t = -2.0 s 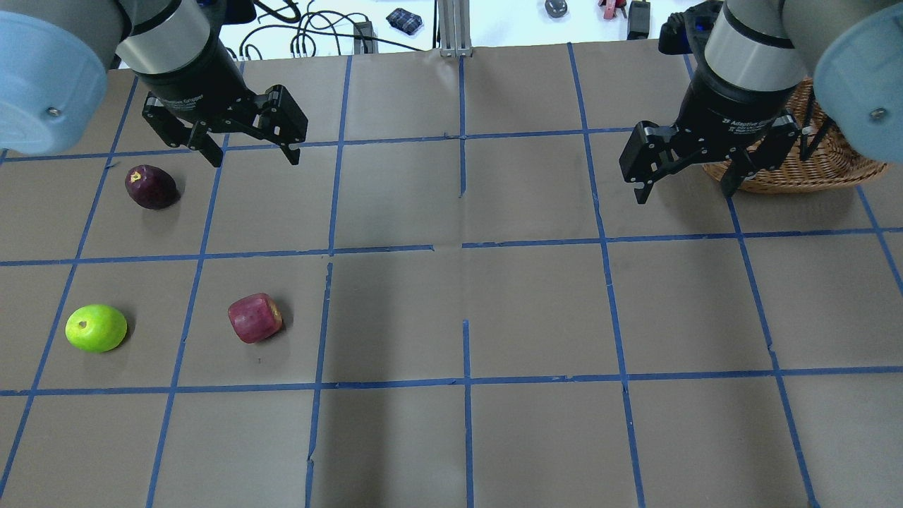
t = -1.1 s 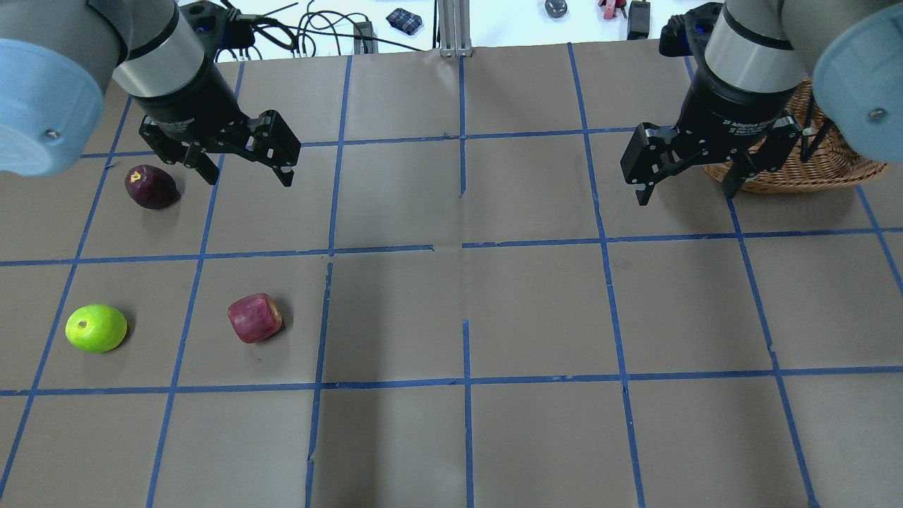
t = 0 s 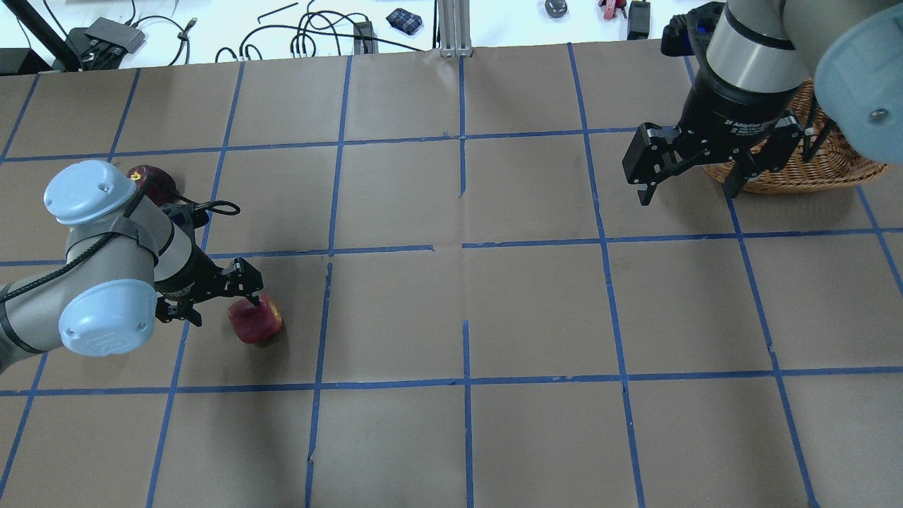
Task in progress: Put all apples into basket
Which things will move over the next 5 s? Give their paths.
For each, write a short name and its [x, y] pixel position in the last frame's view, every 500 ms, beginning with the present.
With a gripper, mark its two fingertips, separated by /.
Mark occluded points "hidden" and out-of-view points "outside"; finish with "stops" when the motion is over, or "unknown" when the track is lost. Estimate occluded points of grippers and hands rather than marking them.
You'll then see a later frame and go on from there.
red apple: [255, 317] [259, 316] [265, 311] [267, 309] [276, 314] [327, 279] [409, 261] [460, 255] stops
robot's left gripper: [205, 320]/[257, 302] [227, 326]/[275, 305] [243, 319]/[290, 298] [250, 318]/[296, 298] [252, 312]/[287, 299] [295, 277]/[329, 262] [404, 254]/[436, 235] [447, 257]/[478, 239] [404, 237]/[451, 214] [284, 223]/[339, 209] [114, 265]/[176, 263]
robot's right gripper: [645, 199]/[724, 193] [645, 199]/[724, 192] [644, 199]/[723, 193] [644, 198]/[723, 192] [644, 199]/[723, 193] [642, 198]/[720, 191] [644, 191]/[721, 185] [648, 172]/[722, 170] [634, 183]/[702, 182] [563, 188]/[625, 195] [467, 206]/[522, 217]

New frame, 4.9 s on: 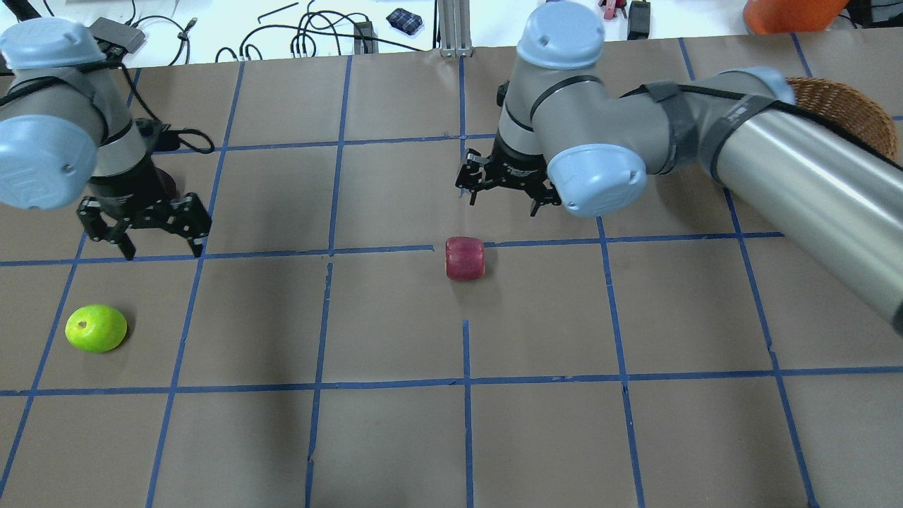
red apple: [464, 258] [464, 258] [464, 258] [461, 258] [469, 243] [622, 195] [791, 143] [859, 130] [863, 137] [852, 147] [852, 147]
green apple: [96, 327] [96, 327] [96, 327] [96, 327] [118, 298] [247, 272] [388, 246] [447, 240] [460, 242] stops
robot's left gripper: [138, 255]/[200, 252] [47, 297]/[101, 302] [57, 323]/[107, 328] [71, 330]/[118, 335] [91, 306]/[133, 310] [204, 275]/[250, 269] [371, 249]/[416, 233] [442, 258]/[486, 244] [409, 241]/[459, 226] [258, 195]/[314, 187] [124, 165]/[178, 163]
robot's right gripper: [478, 201]/[534, 212] [454, 230]/[505, 239] [439, 246]/[489, 254] [438, 254]/[485, 261] [449, 242]/[486, 247] [582, 172]/[626, 178] [773, 124]/[822, 122] [852, 126]/[895, 119] [840, 137]/[880, 131] [830, 133]/[883, 126] [718, 112]/[772, 115]

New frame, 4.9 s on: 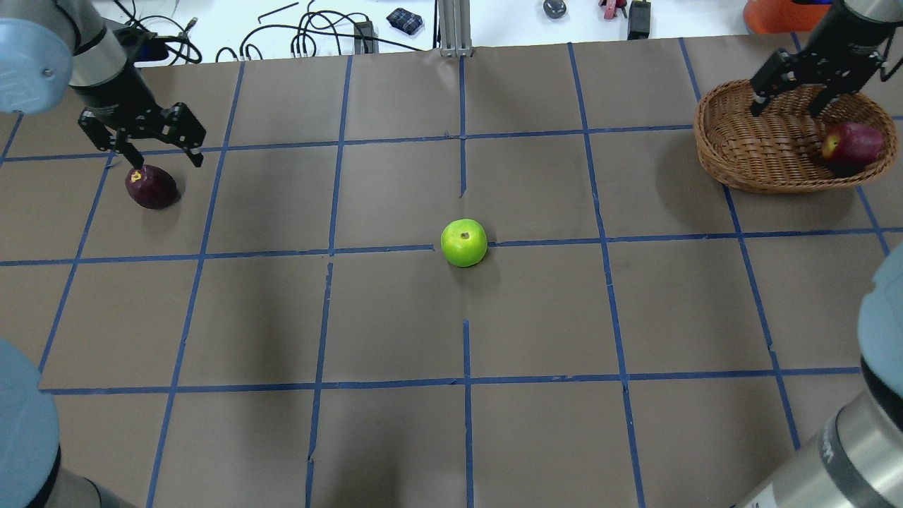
green apple: [463, 243] [463, 243] [463, 243] [463, 243] [467, 238] [511, 217] [626, 169] [741, 121] [799, 115] [793, 132] [788, 139]
dark purple apple: [151, 186] [151, 186] [151, 186] [154, 186] [198, 203] [257, 219] [342, 235] [427, 251] [460, 257] stops
robot's left gripper: [142, 166]/[197, 164] [107, 172]/[155, 172] [124, 180]/[169, 181] [135, 185]/[171, 187] [157, 191]/[191, 192] [251, 223]/[288, 217] [393, 243]/[431, 236] [439, 256]/[479, 249] [430, 237]/[484, 229] [351, 237]/[413, 234] [256, 201]/[324, 192]
robot's right gripper: [750, 112]/[805, 111] [557, 135]/[613, 146] [469, 191]/[521, 207] [450, 230]/[498, 245] [439, 243]/[486, 256] [454, 222]/[496, 233] [553, 147]/[600, 161] [730, 105]/[783, 105] [782, 123]/[832, 120] [772, 141]/[817, 138] [768, 144]/[812, 140]

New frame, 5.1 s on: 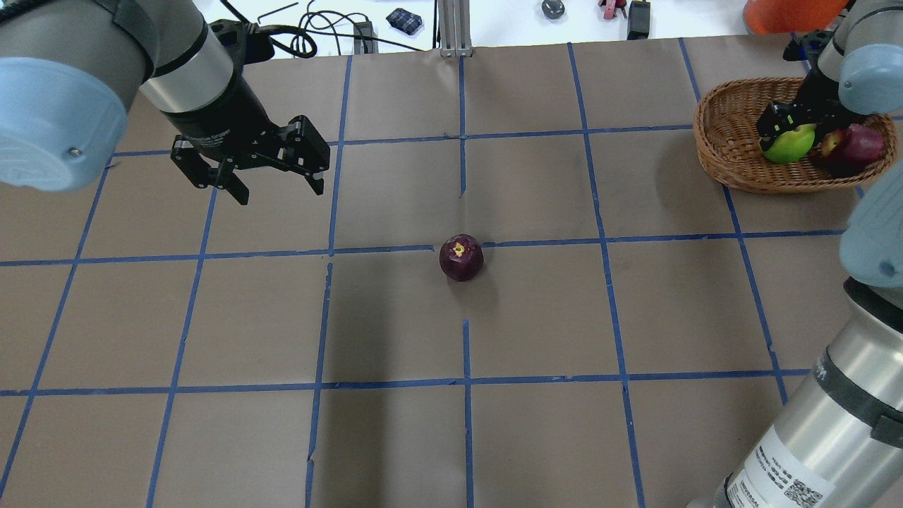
dark purple apple: [460, 257] [460, 257] [460, 257] [460, 257] [460, 257] [460, 257] [460, 257] [465, 242] [473, 221] [659, 126] [761, 125]
robot's left gripper: [251, 200]/[319, 190] [226, 204]/[298, 196] [227, 209]/[298, 204] [227, 209]/[299, 204] [226, 208]/[298, 203] [227, 207]/[298, 202] [230, 203]/[302, 199] stops
robot's right gripper: [768, 145]/[812, 141] [770, 143]/[820, 138] [742, 122]/[796, 116] [569, 148]/[625, 148] [478, 216]/[531, 223] [446, 244]/[498, 250] [439, 257]/[489, 263] [440, 251]/[480, 257] [460, 212]/[501, 219] [629, 126]/[677, 132] [743, 123]/[791, 123]

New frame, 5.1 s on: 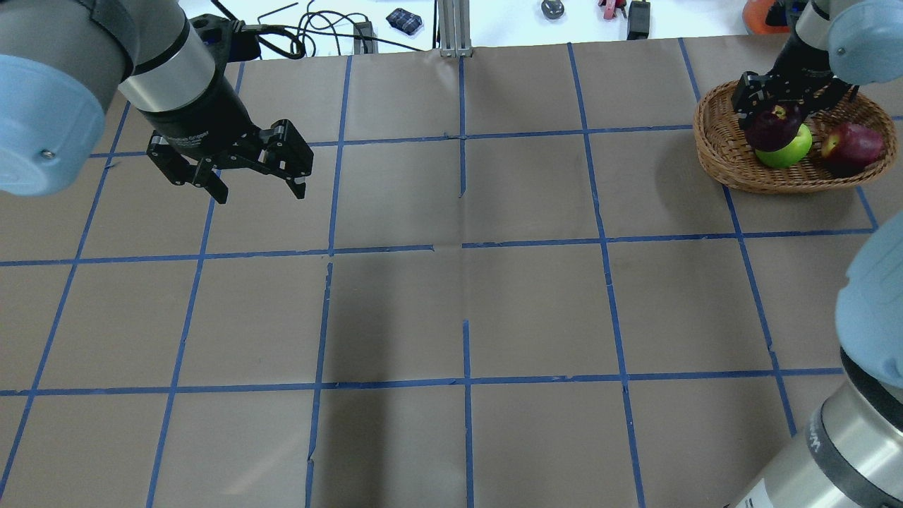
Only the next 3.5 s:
dark purple apple: [772, 126] [759, 130] [747, 135] [743, 140] [739, 145] hidden hidden hidden
robot's right gripper: [745, 124]/[792, 124] [733, 130]/[776, 130] [723, 136]/[765, 137] [727, 125]/[781, 125] [690, 115]/[755, 115] [626, 145]/[697, 139] [625, 170]/[699, 164] [632, 193]/[708, 187]

